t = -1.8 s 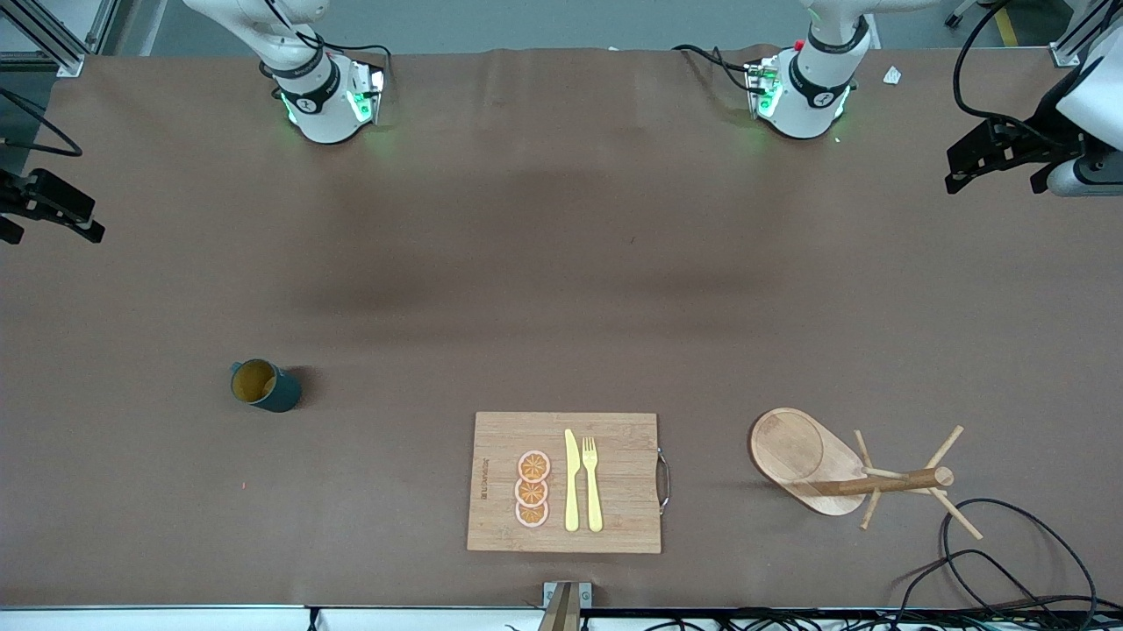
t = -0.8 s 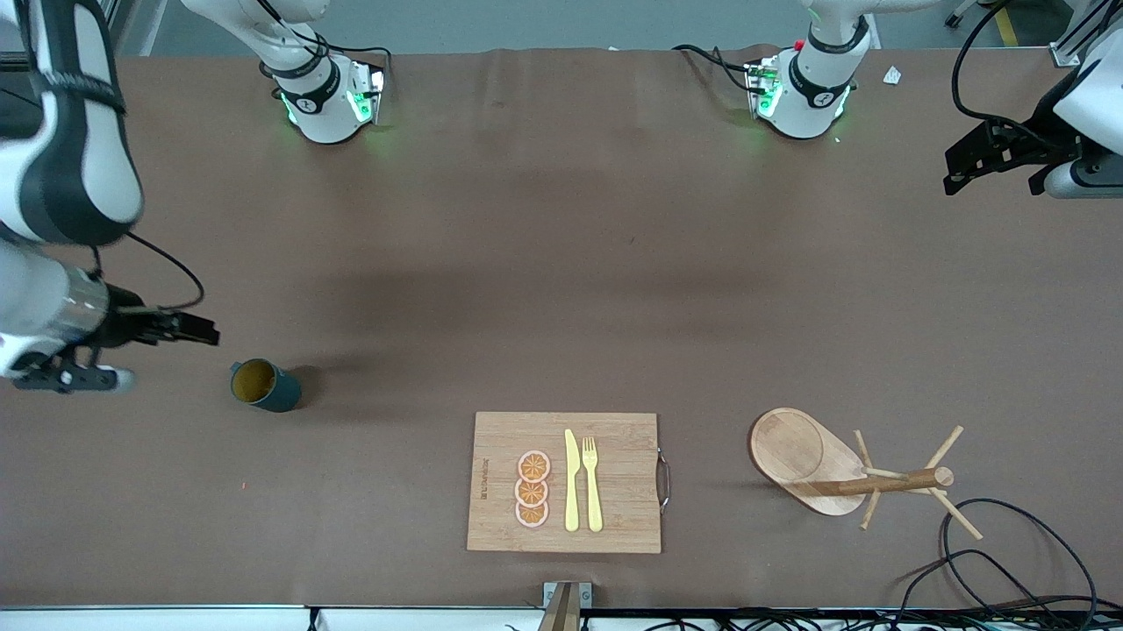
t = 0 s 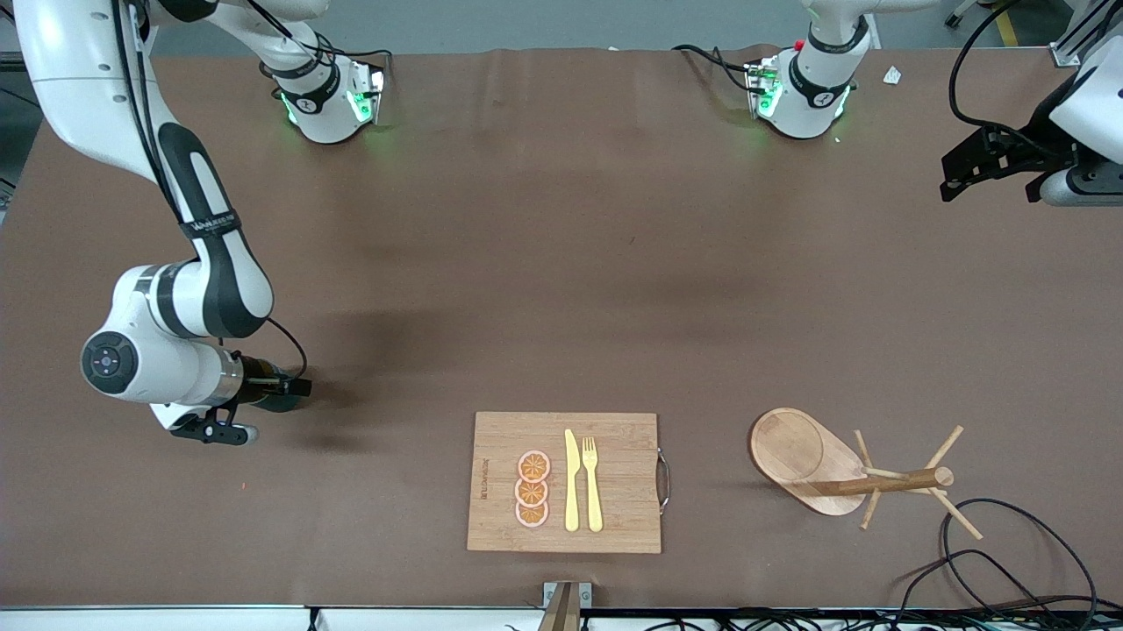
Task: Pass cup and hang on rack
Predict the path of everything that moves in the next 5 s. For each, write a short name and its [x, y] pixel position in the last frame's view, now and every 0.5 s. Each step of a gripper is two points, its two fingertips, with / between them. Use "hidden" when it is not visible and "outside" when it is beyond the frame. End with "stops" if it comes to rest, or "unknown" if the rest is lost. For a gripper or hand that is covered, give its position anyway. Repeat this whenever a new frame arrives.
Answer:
dark teal mug: [265, 386] [265, 386] [283, 387] hidden hidden hidden [598, 330] stops
robot's left gripper: [945, 196]/[1024, 196] [953, 202]/[1033, 202] [956, 203]/[1035, 202] [950, 208]/[1028, 208] [951, 208]/[1029, 208] [946, 223]/[1024, 224] [943, 230]/[1021, 231] [915, 226]/[991, 229] [805, 206]/[877, 203] [717, 219]/[786, 221] [634, 228]/[693, 225]
robot's right gripper: [256, 376]/[302, 382] [276, 375]/[293, 377] [277, 383]/[279, 383] [387, 360]/[390, 360] [545, 320]/[548, 320] [605, 312]/[608, 312] [593, 316]/[613, 317] [533, 350]/[584, 361] [350, 384]/[410, 398] [156, 384]/[214, 403] [74, 342]/[136, 357]

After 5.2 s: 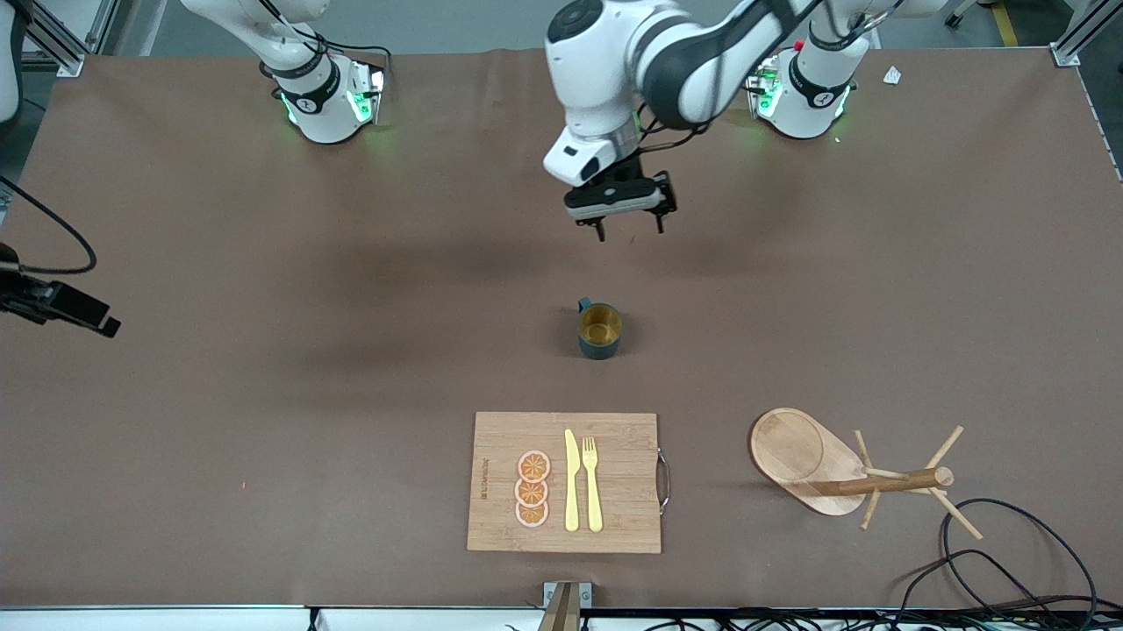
dark teal mug: [598, 330] [598, 330] [598, 330] [598, 330] [598, 330] [599, 330] [600, 332] [596, 337] [602, 345] [611, 354] [626, 365]
robot's left gripper: [604, 237]/[658, 229] [566, 249]/[612, 237] [570, 263]/[613, 252] [572, 282]/[613, 274] [576, 301]/[614, 293] [579, 307]/[605, 302] [585, 313]/[595, 311] [578, 322]/[588, 319] [558, 324]/[567, 319] [555, 333]/[564, 326] [594, 350]/[600, 341]
robot's right gripper: [47, 315]/[113, 328] [26, 270]/[98, 280] [29, 262]/[101, 272] stops

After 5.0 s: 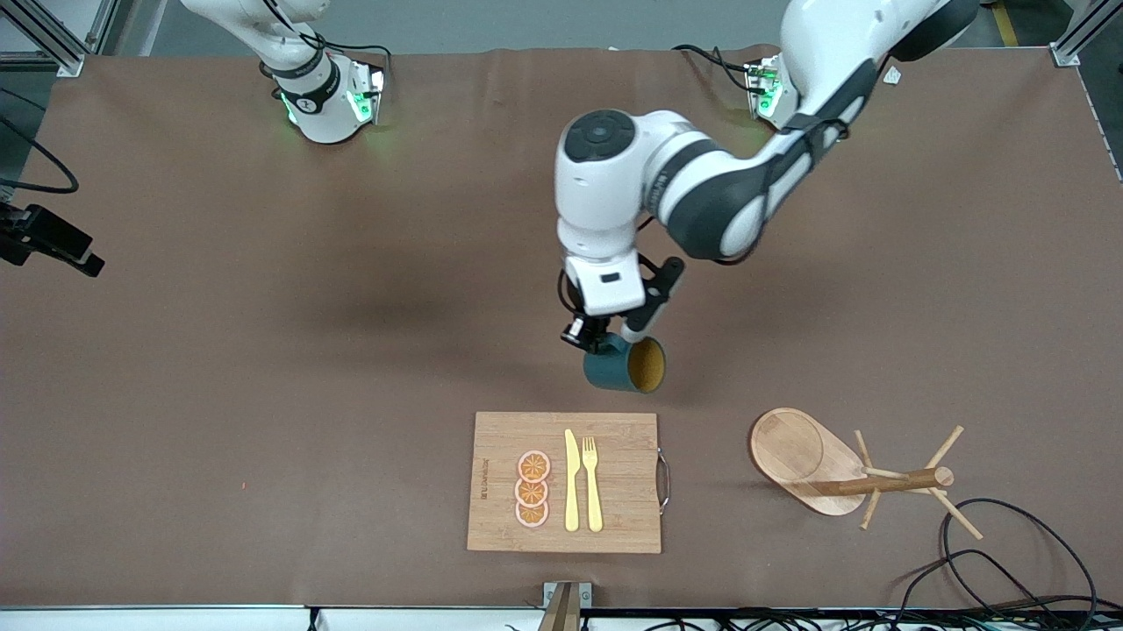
dark teal mug: [623, 363] [665, 391] [732, 426] [767, 447] [798, 452] [819, 446] [837, 452] [859, 460] [875, 464] [868, 471] [866, 475]
robot's left gripper: [589, 349]/[596, 339] [637, 381]/[641, 369] [723, 419]/[723, 405] [763, 440]/[762, 426] [808, 447]/[806, 434] [823, 438]/[823, 425] [848, 445]/[847, 431] [873, 452]/[870, 439] [892, 459]/[887, 446] [891, 460]/[887, 447] [897, 474]/[884, 434]

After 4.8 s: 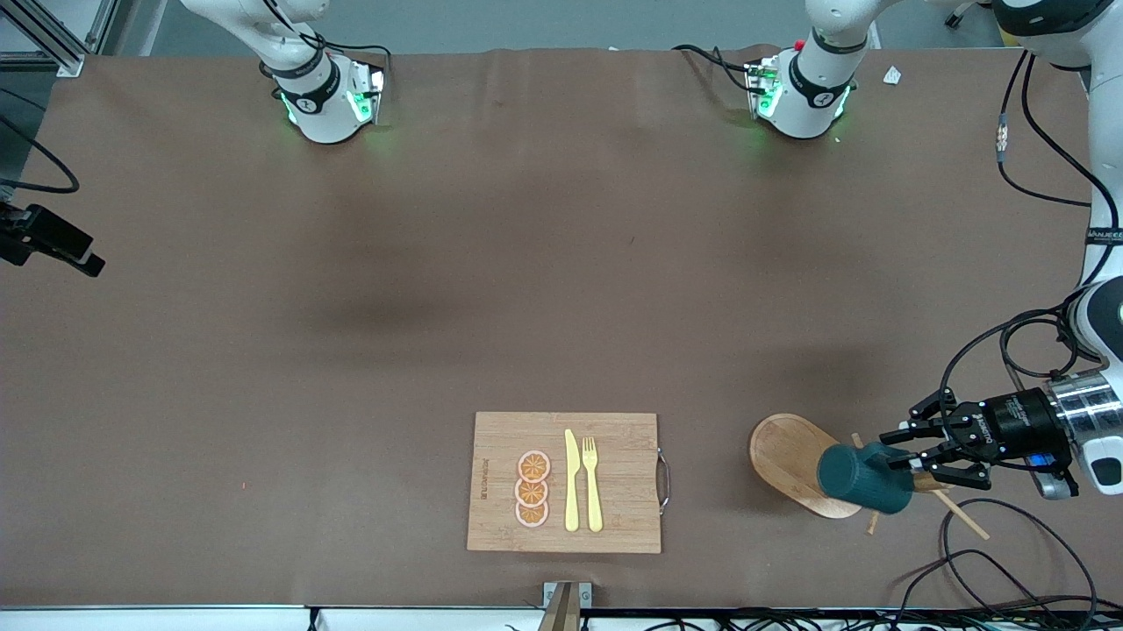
robot's left gripper: [891, 463]/[885, 444] [905, 482]/[886, 424] [904, 474]/[888, 417] [860, 426]/[879, 384] [881, 380]/[935, 362] [914, 356]/[985, 355] [959, 305]/[1038, 306] [1009, 222]/[1094, 223] [979, 203]/[1060, 204] [958, 204]/[1038, 207] [954, 209]/[1033, 213]

